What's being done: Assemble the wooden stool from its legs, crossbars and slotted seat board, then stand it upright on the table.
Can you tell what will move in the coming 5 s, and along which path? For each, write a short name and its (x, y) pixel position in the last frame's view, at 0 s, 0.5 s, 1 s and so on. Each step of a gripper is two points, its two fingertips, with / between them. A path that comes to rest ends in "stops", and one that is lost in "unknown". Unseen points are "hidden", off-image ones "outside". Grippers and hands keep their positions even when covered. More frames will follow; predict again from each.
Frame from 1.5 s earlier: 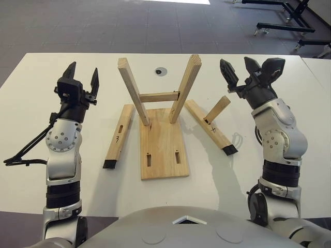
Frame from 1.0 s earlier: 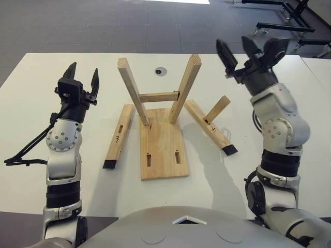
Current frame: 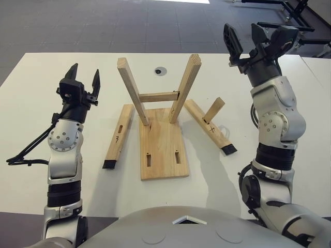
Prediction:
wooden leg with attached crossbar: (210, 123) (210, 123) (210, 123) (209, 122) (211, 110) (212, 98) (218, 13) (249, 6) (236, 8) (192, 36) (152, 65)
left gripper: (77, 64)/(98, 69) (75, 67)/(96, 72) (73, 70)/(95, 75) (71, 74)/(93, 79) (73, 74)/(95, 79) (76, 74)/(96, 79) (65, 32)/(87, 38) (97, 20)/(117, 25) (68, 0)/(83, 0) (107, 35)/(120, 43) (143, 63)/(151, 77)
right gripper: (226, 24)/(252, 24) (221, 60)/(244, 56) (215, 95)/(235, 89) (210, 131)/(227, 122) (210, 122)/(225, 114) (209, 113)/(222, 107) (209, 26)/(225, 24) (235, 17)/(252, 21) (232, 0)/(248, 0) (190, 57)/(203, 47) (154, 107)/(163, 89)

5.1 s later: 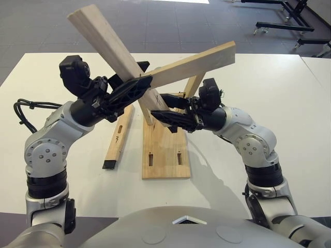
wooden stool seat with two legs and crossbar: (165, 121) (165, 121) (165, 121) (165, 121) (165, 121) (165, 121) (165, 121) (166, 118) (166, 114) (166, 109) (166, 105)
wooden leg with attached crossbar: (145, 72) (132, 70) (120, 70) (117, 84) (131, 119) (136, 137) (140, 138) (143, 138) (145, 139) (141, 133) (138, 126)
left gripper: (148, 63)/(152, 77) (140, 60)/(141, 73) (131, 59)/(131, 71) (129, 80)/(131, 94) (140, 114)/(144, 131) (145, 132)/(147, 150) (147, 133)/(148, 150) (149, 134)/(150, 150) (150, 134)/(152, 150) (132, 128)/(137, 147) (114, 122)/(123, 143)
right gripper: (151, 112)/(159, 95) (155, 112)/(162, 93) (163, 111)/(168, 89) (216, 87)/(220, 64) (223, 60)/(225, 43) (214, 64)/(216, 48) (208, 70)/(211, 53) (205, 72)/(208, 55) (203, 73)/(206, 57) (206, 71)/(210, 55) (209, 68)/(215, 53)

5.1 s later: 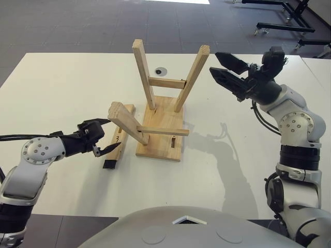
slotted wooden leg marked 3: (118, 136) (118, 136) (115, 134) (114, 133) (112, 131) (114, 123) (96, 86) (83, 39) (131, 41) (157, 47) (166, 50)
left gripper: (111, 121)/(121, 143) (111, 129)/(123, 138) (109, 132)/(121, 138) (108, 133)/(119, 139) (107, 129)/(117, 136) (105, 127)/(115, 130) (85, 98)/(98, 97) (75, 50)/(87, 46) (116, 54)/(128, 53) (136, 58)/(148, 58) (143, 65)/(156, 67)
right gripper: (209, 68)/(215, 53) (203, 79)/(210, 66) (201, 85)/(209, 72) (199, 87)/(208, 74) (199, 83)/(208, 71) (203, 75)/(213, 64) (221, 50)/(230, 42) (240, 4)/(243, 0) (236, 15)/(211, 0) (235, 3)/(208, 0) (232, 0)/(209, 0)

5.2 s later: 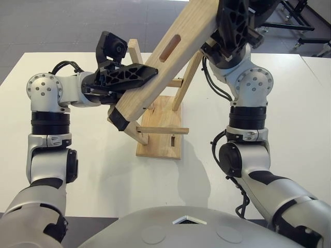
wooden stool seat with two legs and crossbar: (163, 103) (163, 103) (163, 103) (163, 103) (157, 104) (153, 104) (153, 104) (155, 104) (157, 103) (165, 96) (167, 95)
wooden leg with attached crossbar: (138, 125) (138, 125) (138, 125) (138, 125) (119, 121) (110, 118) (112, 118) (115, 118) (119, 117) (134, 106) (136, 105)
slotted wooden leg marked 3: (169, 52) (176, 55) (185, 80) (194, 105) (196, 120) (191, 124) (200, 132) (207, 137) (207, 137) (168, 53) (192, 75)
left gripper: (145, 69)/(158, 71) (145, 64)/(159, 65) (112, 61)/(123, 61) (79, 57)/(88, 58) (70, 60)/(77, 61) (68, 60)/(75, 61) (85, 71)/(90, 70) (99, 79)/(104, 77) (105, 79)/(111, 76) (118, 65)/(125, 61) (122, 65)/(128, 62)
right gripper: (231, 0)/(209, 0) (243, 0)/(220, 0) (218, 47)/(206, 41) (193, 95)/(192, 82) (194, 117)/(194, 104) (186, 125)/(187, 109) (197, 136)/(198, 119) (208, 142)/(209, 127) (209, 142)/(212, 127) (168, 51)/(176, 37) (190, 76)/(195, 61)

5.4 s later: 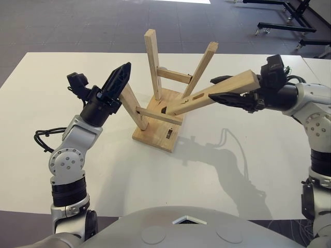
wooden stool seat with two legs and crossbar: (168, 95) (169, 96) (169, 97) (163, 95) (160, 93) (157, 91) (156, 89) (153, 89) (150, 88) (152, 88) (157, 90)
wooden leg with attached crossbar: (138, 104) (136, 105) (136, 106) (132, 105) (131, 104) (131, 103) (131, 103) (129, 103) (126, 103) (129, 104) (137, 107)
slotted wooden leg marked 3: (212, 94) (206, 118) (207, 120) (197, 117) (194, 115) (191, 112) (191, 110) (187, 108) (182, 106) (185, 107) (191, 105)
left gripper: (124, 65)/(130, 63) (123, 66)/(129, 64) (124, 65)/(129, 64) (118, 64)/(125, 63) (118, 64)/(125, 63) (118, 64)/(125, 63) (119, 65)/(126, 64) (115, 66)/(122, 64) (111, 67)/(117, 65) (113, 69)/(119, 67) (122, 72)/(130, 70)
right gripper: (208, 96)/(210, 81) (201, 122)/(201, 106) (202, 124)/(203, 110) (189, 121)/(192, 107) (186, 119)/(189, 105) (183, 117)/(186, 102) (184, 115)/(187, 100) (178, 112)/(181, 98) (173, 110)/(175, 96) (176, 113)/(178, 98) (181, 111)/(182, 97)

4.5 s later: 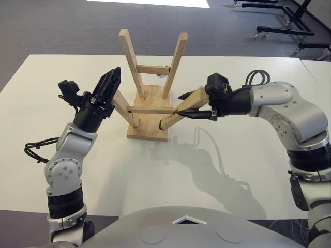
wooden stool seat with two legs and crossbar: (152, 88) (157, 90) (159, 92) (152, 92) (149, 86) (152, 85) (156, 88) (158, 87) (158, 87) (155, 86) (155, 86)
wooden leg with attached crossbar: (129, 104) (137, 107) (139, 110) (133, 109) (131, 106) (134, 105) (137, 106) stops
slotted wooden leg marked 3: (185, 107) (191, 105) (193, 106) (185, 104) (182, 91) (186, 91) (189, 101) (190, 101) (191, 101) (189, 100) (188, 100)
left gripper: (113, 69)/(119, 67) (122, 72)/(130, 70) (122, 76)/(130, 73) (113, 75)/(121, 72) (112, 74)/(120, 71) (119, 71)/(127, 70) (127, 68)/(134, 69) (131, 65)/(139, 68) (133, 64)/(140, 67) (129, 62)/(138, 65) (100, 12)/(116, 13)
right gripper: (176, 113)/(178, 98) (181, 111)/(182, 97) (184, 112)/(184, 98) (176, 110)/(176, 96) (162, 96)/(165, 80) (172, 94)/(175, 76) (198, 104)/(200, 85) (206, 43)/(208, 14) (182, 58)/(185, 20) (190, 42)/(195, 11) (199, 26)/(205, 3)

